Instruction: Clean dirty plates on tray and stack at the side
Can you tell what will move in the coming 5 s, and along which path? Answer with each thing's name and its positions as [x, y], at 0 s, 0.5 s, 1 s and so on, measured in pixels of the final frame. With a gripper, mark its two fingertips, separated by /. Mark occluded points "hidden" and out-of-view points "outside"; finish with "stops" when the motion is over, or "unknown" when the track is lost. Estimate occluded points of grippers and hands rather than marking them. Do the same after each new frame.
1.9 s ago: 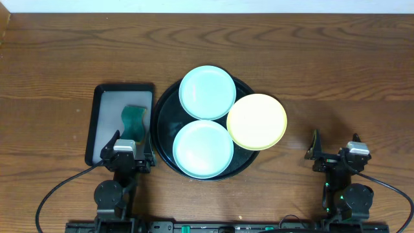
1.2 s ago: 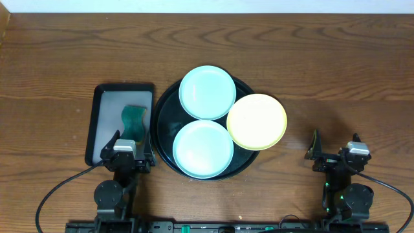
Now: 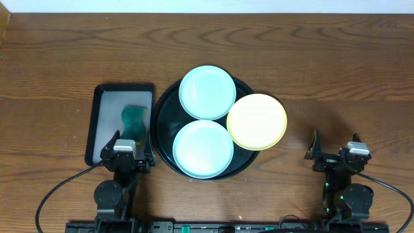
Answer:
robot's left gripper: [120, 132]/[148, 134] [120, 132]/[148, 134] [120, 132]/[148, 134] [120, 132]/[148, 134] [120, 132]/[148, 134] [120, 132]/[148, 134] [119, 132]/[147, 133] [119, 139]/[147, 140] [100, 150]/[134, 148] [133, 143]/[137, 143] [115, 144]/[123, 142]
robot's right gripper: [317, 130]/[353, 134] [323, 129]/[360, 136] [323, 129]/[360, 136] [319, 129]/[354, 135] [299, 134]/[333, 130] [305, 129]/[343, 121] [291, 103]/[318, 98] [267, 104]/[294, 97] [238, 124]/[256, 116] [229, 131]/[243, 125] [232, 135]/[238, 132]

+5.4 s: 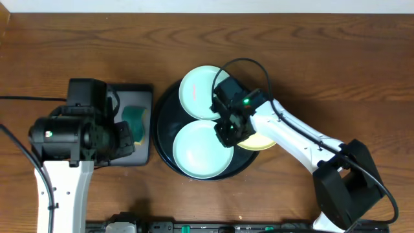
robot's left gripper: [115, 146]/[126, 144] [116, 148]/[127, 146] [116, 148]/[127, 145] [116, 148]/[127, 145] [116, 147]/[127, 144] [116, 142]/[127, 139] [114, 129]/[127, 125] [116, 128]/[129, 124] [116, 124]/[130, 121] stops
robot's right gripper: [222, 142]/[228, 139] [223, 145]/[231, 142] [227, 143]/[232, 142] [227, 144]/[232, 143] [224, 139]/[233, 137] [232, 91]/[245, 89] [229, 88]/[244, 85] [227, 86]/[244, 82] [229, 87]/[244, 84] [231, 86]/[241, 84] [232, 92]/[238, 91]

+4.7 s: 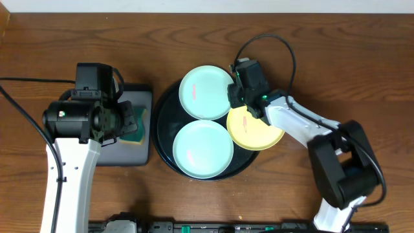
green and yellow sponge: [133, 125] [133, 125] [133, 125] [133, 125] [133, 125] [133, 125] [133, 125] [133, 125] [133, 125] [132, 126] [127, 118]
robot's left gripper: [116, 124]/[130, 120] [116, 124]/[130, 121] [113, 122]/[130, 118] [121, 120]/[137, 117] [125, 120]/[139, 117] [122, 118]/[136, 114] [125, 123]/[139, 120] [127, 127]/[140, 124] [127, 127]/[140, 124] [132, 128]/[133, 128] [123, 113]/[124, 113]

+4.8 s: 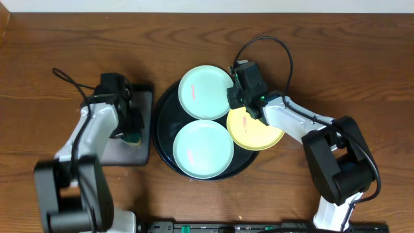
green and yellow sponge: [131, 126] [122, 106] [120, 100] [121, 98] [123, 97] [125, 95] [127, 92] [131, 90] stops
mint green plate: [206, 93] [206, 93] [206, 93] [206, 93] [206, 93] [204, 92] [202, 91] [201, 90] [202, 89] [201, 101] [201, 105]
robot's left gripper: [130, 126]/[131, 126] [118, 105]/[120, 105] [117, 98]/[119, 98] [118, 99]/[119, 99] [122, 99]/[123, 99] [122, 95]/[123, 95] [127, 92]/[128, 92] [131, 90]/[132, 90] stops
robot's right gripper: [234, 90]/[234, 90] [234, 90]/[234, 90] [234, 90]/[234, 90] [234, 90]/[234, 90] [234, 90]/[234, 90] [230, 93]/[230, 93] [231, 99]/[231, 99] [220, 98]/[235, 92] [225, 97]/[230, 95] [226, 94]/[226, 94] [226, 83]/[226, 83]

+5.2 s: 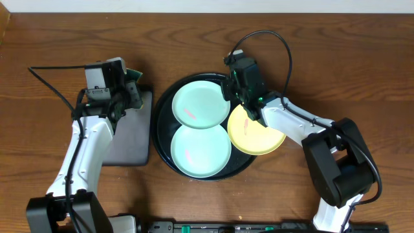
mint green plate: [201, 105] [201, 105] [200, 106] [199, 107] [199, 107] [199, 107] [199, 107] [198, 108] [195, 116] [201, 96] [201, 91]
robot's right gripper: [226, 76]/[227, 76] [223, 93]/[231, 91] [227, 99]/[227, 99] [223, 76]/[223, 75] [220, 100]/[235, 95] [224, 76]/[241, 72] [220, 102]/[229, 100] [224, 105]/[229, 104] [220, 107]/[220, 107] [226, 83]/[226, 83] [225, 81]/[225, 81]

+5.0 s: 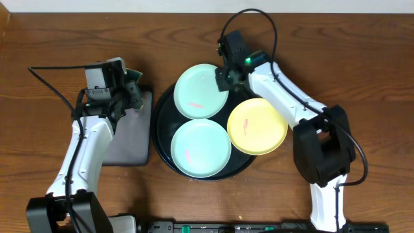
green and yellow sponge: [132, 89] [132, 89] [132, 89] [132, 89] [132, 89] [134, 88] [136, 88] [146, 87] [164, 82] [170, 87] [171, 84]
mint green plate: [201, 91] [199, 94] [197, 97] [195, 100] [205, 87] [201, 87] [196, 91] [197, 91] [199, 91] [201, 91] [198, 94]
robot's left gripper: [131, 90]/[133, 89] [131, 90]/[133, 89] [131, 90]/[133, 89] [131, 89]/[133, 89] [131, 89]/[133, 89] [133, 89]/[134, 89] [135, 89]/[136, 88] [143, 93]/[144, 93] [166, 80]/[168, 79] [169, 86]/[170, 86] [172, 84]/[173, 84]
robot's right gripper: [225, 81]/[225, 81] [221, 99]/[234, 97] [210, 83]/[227, 77] [217, 85]/[217, 85] [237, 62]/[237, 62] [225, 93]/[225, 93] [216, 99]/[229, 98] [228, 97]/[242, 95] [227, 88]/[238, 85] [225, 94]/[227, 93] [223, 92]/[224, 92]

